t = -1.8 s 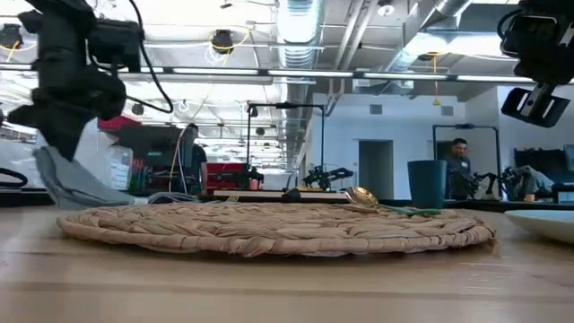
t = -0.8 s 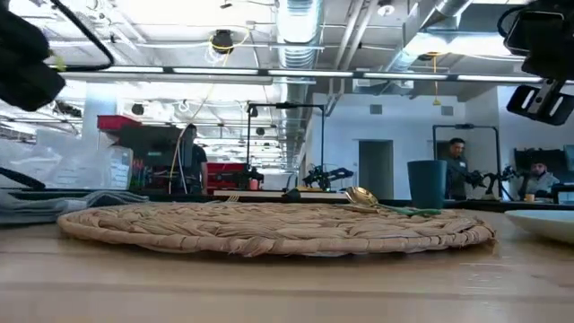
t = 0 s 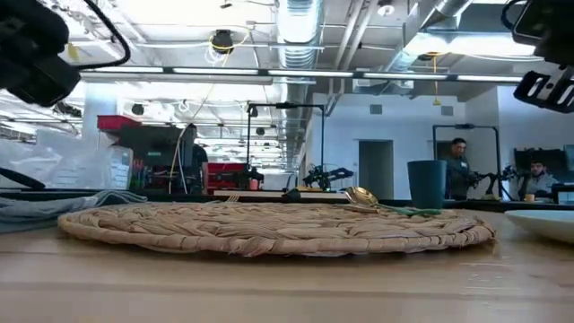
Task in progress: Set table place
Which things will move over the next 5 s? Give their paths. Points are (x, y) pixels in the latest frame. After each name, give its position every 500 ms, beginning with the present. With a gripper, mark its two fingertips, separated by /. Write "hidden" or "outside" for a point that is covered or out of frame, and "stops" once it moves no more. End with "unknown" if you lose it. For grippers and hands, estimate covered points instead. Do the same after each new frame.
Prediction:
gold fork with green handle: (217, 202) (217, 202) (217, 202) (217, 202) (217, 202) (217, 202) (217, 202) (217, 202) (217, 202) (210, 195) (197, 183)
left gripper: outside (106, 146)/(117, 142) (161, 148)/(169, 144) (222, 160)/(226, 157) (239, 175)/(246, 173) (223, 185)/(237, 184) (211, 196)/(229, 196) (210, 198)/(227, 198) (217, 199)/(226, 199) (212, 194)/(216, 194) (199, 182)/(203, 181)

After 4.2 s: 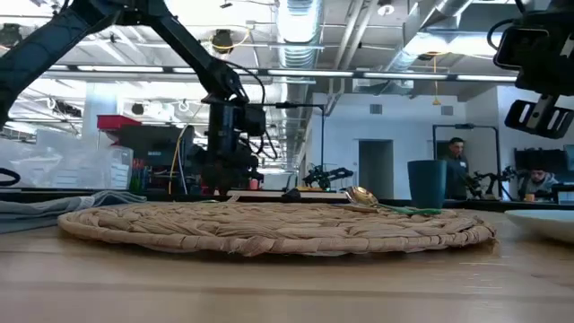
gold fork with green handle: (217, 202) (205, 190) (193, 178) (126, 150) (74, 148) (61, 178) (61, 199) stops
left gripper: (220, 201)/(224, 201) (207, 189)/(211, 189) (194, 177)/(198, 177) (145, 152)/(149, 151) (100, 154)/(106, 153) (81, 182)/(88, 180) (72, 198)/(80, 196) (103, 173)/(127, 166) (189, 76)/(202, 61) (187, 60)/(199, 42) (187, 60)/(197, 42)

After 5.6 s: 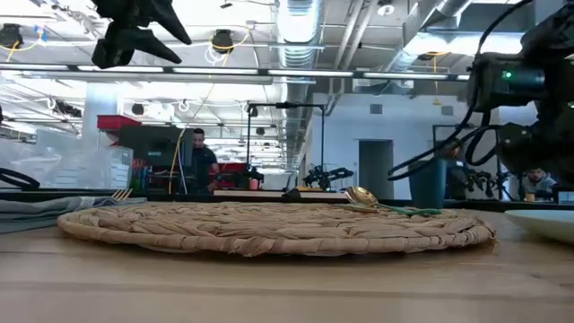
white plate: (558, 224) (537, 204) (453, 178) (315, 155) (251, 157) (244, 169) (240, 173) (230, 190) (225, 199) stops
left gripper: (181, 62)/(191, 44) (179, 64)/(188, 47) (152, 82)/(163, 68) (119, 84)/(129, 73) (103, 82)/(113, 70) (96, 86)/(106, 76) stops
right gripper: outside (569, 154)/(572, 157) (476, 131)/(481, 133) (354, 119)/(360, 121) (308, 131)/(314, 133) (300, 146)/(306, 147) (298, 143)/(310, 147) (311, 150)/(330, 144) (363, 152)/(373, 143) (404, 147)/(409, 141) (419, 151)/(426, 145)

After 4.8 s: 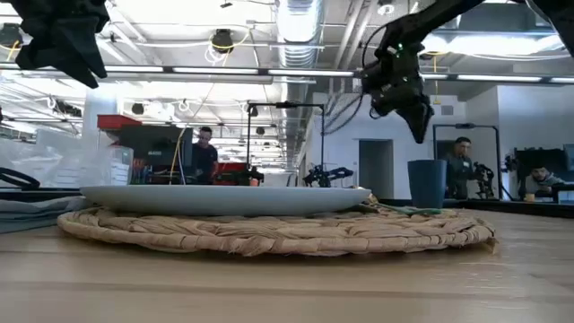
teal cup: (427, 185) (427, 185) (424, 184) (411, 182) (396, 179) stops
left gripper: (96, 88)/(107, 77) (96, 88)/(107, 77) (96, 88)/(106, 77) (93, 96)/(104, 85) (90, 107)/(100, 97) (92, 105)/(101, 96) (101, 100)/(107, 89) (113, 101)/(115, 87) (112, 113)/(113, 102) (111, 124)/(112, 116) (111, 127)/(112, 118)
right gripper: (419, 144)/(424, 138) (421, 162)/(428, 156) (419, 171)/(425, 168) (406, 169)/(411, 167) (389, 163)/(394, 161) (384, 143)/(396, 140) (407, 80)/(424, 74) (443, 58)/(449, 45) (452, 88)/(455, 78) (460, 118)/(462, 112) (459, 124)/(460, 119)

